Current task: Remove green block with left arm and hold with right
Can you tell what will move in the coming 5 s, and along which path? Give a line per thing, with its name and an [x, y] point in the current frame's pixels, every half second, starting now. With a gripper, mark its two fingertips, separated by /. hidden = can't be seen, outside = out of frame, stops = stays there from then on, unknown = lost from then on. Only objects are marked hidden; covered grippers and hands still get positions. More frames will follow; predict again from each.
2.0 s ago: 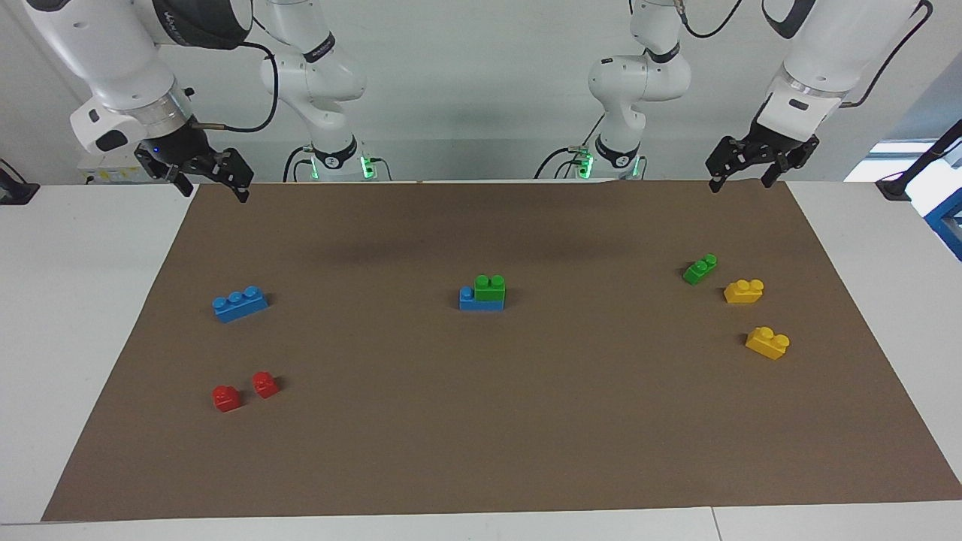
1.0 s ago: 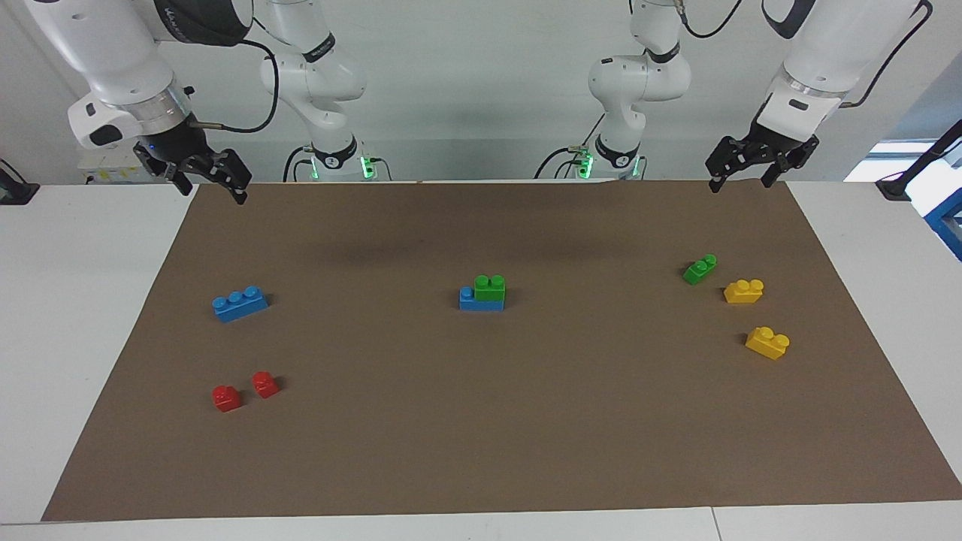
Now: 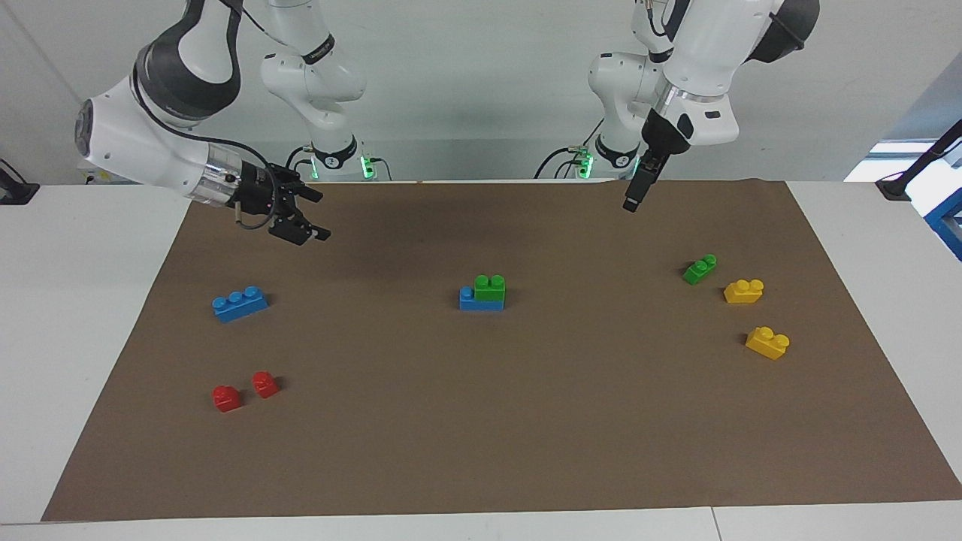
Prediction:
robot's left gripper: [633, 208]/[650, 179] [625, 211]/[632, 181] [602, 224]/[601, 193] [570, 226]/[567, 195] [531, 248]/[525, 217] [515, 259]/[508, 228] [509, 285]/[501, 253] [510, 300]/[502, 268] [506, 300]/[497, 268] [494, 296]/[485, 265] [493, 296]/[484, 265]
robot's right gripper: [320, 199]/[327, 234] [351, 223]/[355, 259] [380, 249]/[382, 286] [421, 271]/[422, 308] [444, 286]/[444, 323] [455, 293]/[455, 329] [450, 288]/[452, 323] [457, 284]/[459, 319] [473, 284]/[473, 318] stops

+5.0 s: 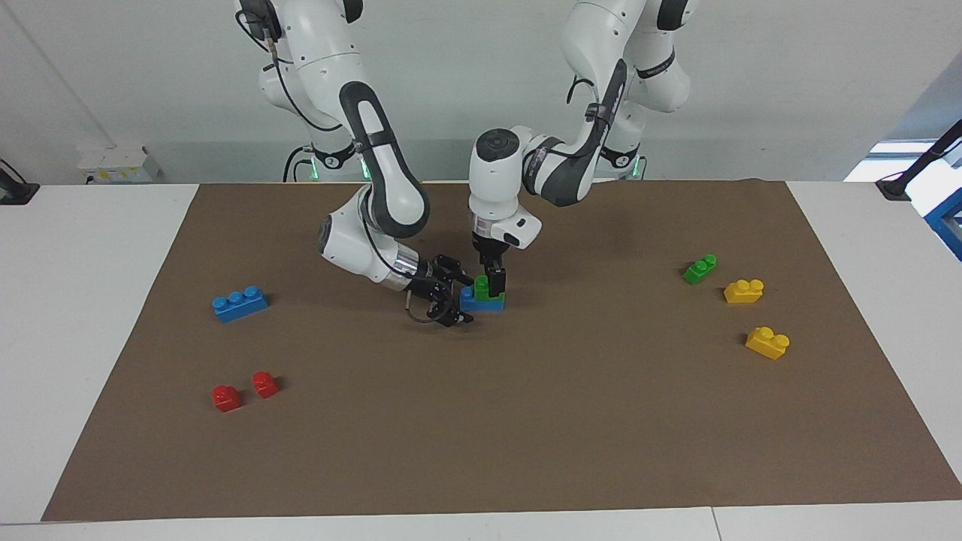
green two-stud block: [490, 287] [490, 289] [490, 292] [490, 292] [491, 292] [495, 289] [510, 282] [562, 275] [619, 286] [668, 298] [704, 311]
long blue block: [481, 299] [482, 301] [483, 304] [483, 304] [484, 304] [484, 304] [481, 305] [438, 311] [361, 310] [321, 312] [304, 318]
robot's left gripper: [493, 296]/[484, 265] [493, 296]/[484, 266] [493, 297]/[484, 266] [493, 298]/[485, 274] [492, 297]/[489, 285] [493, 297]/[489, 286] [516, 284]/[512, 272] [562, 280]/[560, 267] [620, 293]/[621, 279] [680, 307]/[683, 294] [707, 320]/[710, 308]
robot's right gripper: [473, 285]/[472, 319] [471, 293]/[470, 318] [473, 300]/[472, 312] [473, 300]/[472, 312] [473, 299]/[472, 312] [473, 300]/[472, 312] [472, 302]/[471, 315] [433, 308]/[432, 322] [353, 308]/[351, 321] [303, 310]/[302, 323] [295, 317]/[294, 330]

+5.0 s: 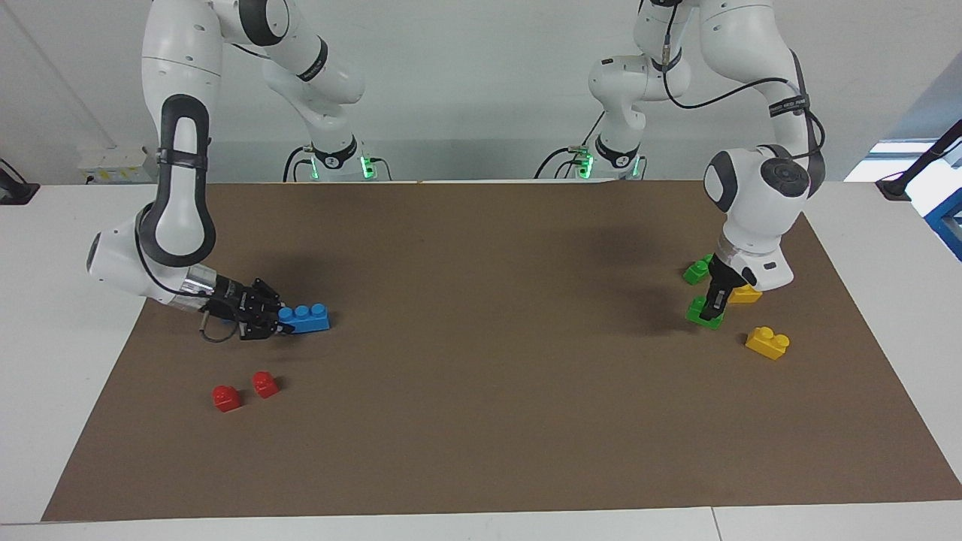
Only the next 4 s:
robot's left gripper: [707, 321]/[710, 309] [703, 335]/[706, 324] [697, 339]/[704, 321] [700, 336]/[712, 307] [733, 295]/[746, 265] [747, 242]/[789, 228] [744, 201]/[795, 195] [739, 199]/[789, 193] [732, 194]/[781, 190]
robot's right gripper: [295, 318]/[294, 330] [295, 313]/[294, 335] [293, 309]/[291, 339] [291, 299]/[287, 332] [279, 270]/[276, 306] [280, 251]/[292, 282] [246, 242]/[275, 264] [211, 229]/[259, 233] [201, 200]/[254, 198]

